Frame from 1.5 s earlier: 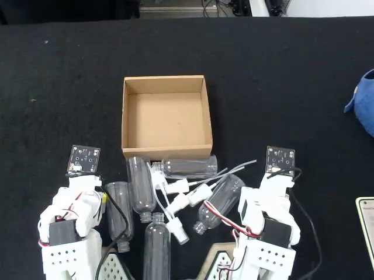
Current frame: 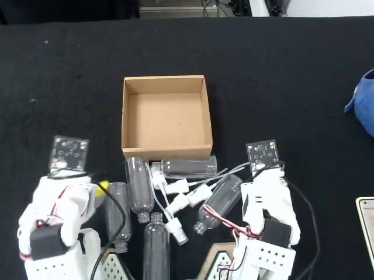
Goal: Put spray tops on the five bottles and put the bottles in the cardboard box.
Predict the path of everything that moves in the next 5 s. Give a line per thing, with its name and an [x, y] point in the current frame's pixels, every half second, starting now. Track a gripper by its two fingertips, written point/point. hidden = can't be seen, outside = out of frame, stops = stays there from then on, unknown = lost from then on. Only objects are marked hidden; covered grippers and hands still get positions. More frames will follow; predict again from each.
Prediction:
clear plastic bottle: [118, 216] [110, 211] [101, 205] [76, 198] [70, 196] [65, 202] [53, 216] [53, 216] [72, 202] [82, 201] [82, 201]
left gripper: [82, 185]/[108, 183] [81, 185]/[110, 185] [81, 184]/[113, 186] [57, 179]/[93, 167] [44, 169]/[80, 161] [24, 183]/[56, 178] [3, 219]/[30, 211] outside [48, 208]/[84, 213] [73, 196]/[107, 206] [71, 199]/[95, 225]

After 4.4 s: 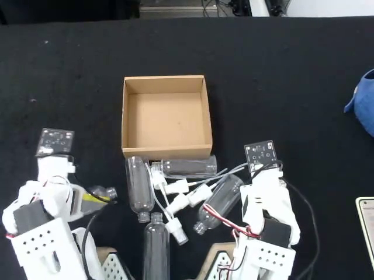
clear plastic bottle: [82, 201] [82, 201] [82, 201] [49, 188] [35, 210] [40, 209] [40, 212] [25, 220] [36, 200] [48, 180] [57, 163]
left gripper: [74, 195]/[110, 200] [70, 199]/[95, 228] [75, 195]/[95, 215] [44, 190]/[63, 199] [30, 206]/[55, 213] [31, 203]/[64, 216] [40, 195]/[72, 201] [11, 202]/[39, 199] [22, 185]/[48, 178] [33, 168]/[58, 157] [42, 153]/[65, 138]
right gripper: [255, 194]/[261, 193] [255, 194]/[261, 193] [255, 194]/[261, 193] [255, 194]/[261, 193] [255, 194]/[261, 193] [255, 194]/[261, 193] [255, 194]/[261, 193] [255, 194]/[261, 193] [249, 190]/[255, 189] [243, 187]/[250, 184] [228, 181]/[236, 176]

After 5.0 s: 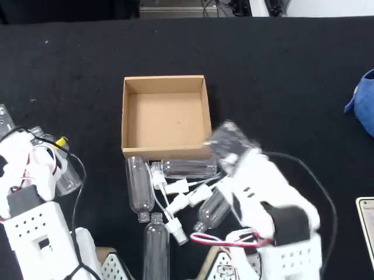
clear plastic bottle: [57, 163] [50, 166] [47, 166] [43, 163] stops
clear plastic bottle: [140, 188] [140, 188] [140, 188] [140, 188] [136, 188] [129, 189] [122, 189] [117, 190] stops
white spray top: [160, 184] hidden hidden hidden [160, 184] [156, 184] [152, 185] [148, 185] [148, 185] hidden hidden
left gripper: [42, 153]/[65, 138] [34, 159]/[56, 140] [31, 159]/[52, 140] [28, 157]/[49, 137] stops
right gripper: [228, 181]/[236, 176] [164, 193]/[172, 180] [169, 206]/[177, 190] [175, 217]/[185, 201] [173, 222]/[185, 206] [173, 214]/[185, 199] [173, 203]/[185, 190] [171, 193]/[182, 181] [153, 188]/[165, 174] [143, 190]/[155, 175] [144, 184]/[157, 170]

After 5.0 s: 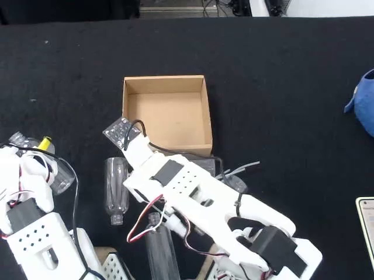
clear plastic bottle: [44, 164] [44, 164] [44, 164] [44, 164] [44, 164] [52, 155] [87, 131] [137, 121] [142, 117] [151, 117] [151, 117]
clear plastic bottle: [117, 190] [119, 190] [120, 190] [129, 189] [135, 188] [138, 188] stops
white spray top: hidden hidden hidden hidden hidden [254, 107] [262, 72] [226, 28] [206, 23] [172, 23] [151, 37]
white spray top: [171, 220] [170, 222] [171, 223] [169, 220] [182, 216] [192, 215] stops
left gripper: [28, 157]/[49, 138] [28, 157]/[49, 138] [28, 157]/[49, 138] [28, 157]/[49, 138] [28, 157]/[49, 138] [35, 145]/[59, 129] [70, 113]/[103, 110] [124, 101]/[158, 111] [130, 98]/[163, 107] [138, 97]/[174, 111] [137, 98]/[174, 110]
right gripper: [144, 184]/[157, 170] [146, 185]/[155, 175] [147, 185]/[155, 177] [147, 177]/[155, 169] [196, 144]/[207, 140] [246, 107]/[261, 108] [252, 71]/[273, 73] [215, 31]/[243, 28] [196, 25]/[223, 19] [163, 24]/[188, 19] [142, 40]/[164, 29]

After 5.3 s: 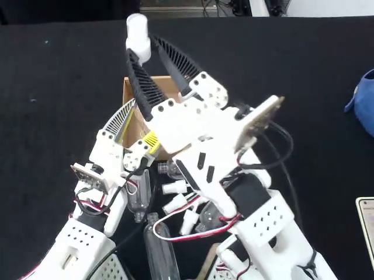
clear plastic bottle: [151, 117] [152, 116] [148, 118] [146, 110] [144, 100] [142, 90] [134, 86] [134, 85] [135, 86] [135, 88] [136, 90]
white spray top: [138, 45] [147, 86] [144, 97] [141, 89] [140, 77] [140, 66] [130, 62] [131, 63] [132, 65] [132, 68] [133, 70]
left gripper: [137, 98]/[174, 110] [136, 98]/[175, 108] [132, 100]/[173, 113] [131, 93]/[169, 105] [130, 83]/[166, 93] [129, 73]/[162, 80] [120, 68]/[152, 73] [121, 70]/[151, 74] [123, 71]/[151, 75] [123, 73]/[151, 76] [124, 73]/[153, 78]
right gripper: [129, 50]/[150, 35] [135, 86]/[160, 64] [131, 97]/[144, 84] [160, 104]/[170, 97] [198, 112]/[209, 108] [237, 120]/[247, 120] stops

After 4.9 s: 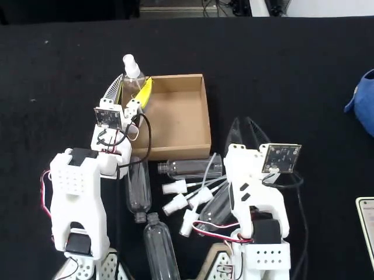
left gripper: [123, 73]/[151, 77] [124, 73]/[160, 81] [125, 73]/[163, 83] [126, 73]/[167, 85] [126, 73]/[165, 84] [120, 69]/[162, 80] [111, 58]/[158, 68] [97, 54]/[140, 61] [68, 63]/[95, 63] [73, 101]/[96, 99] [84, 126]/[105, 125]

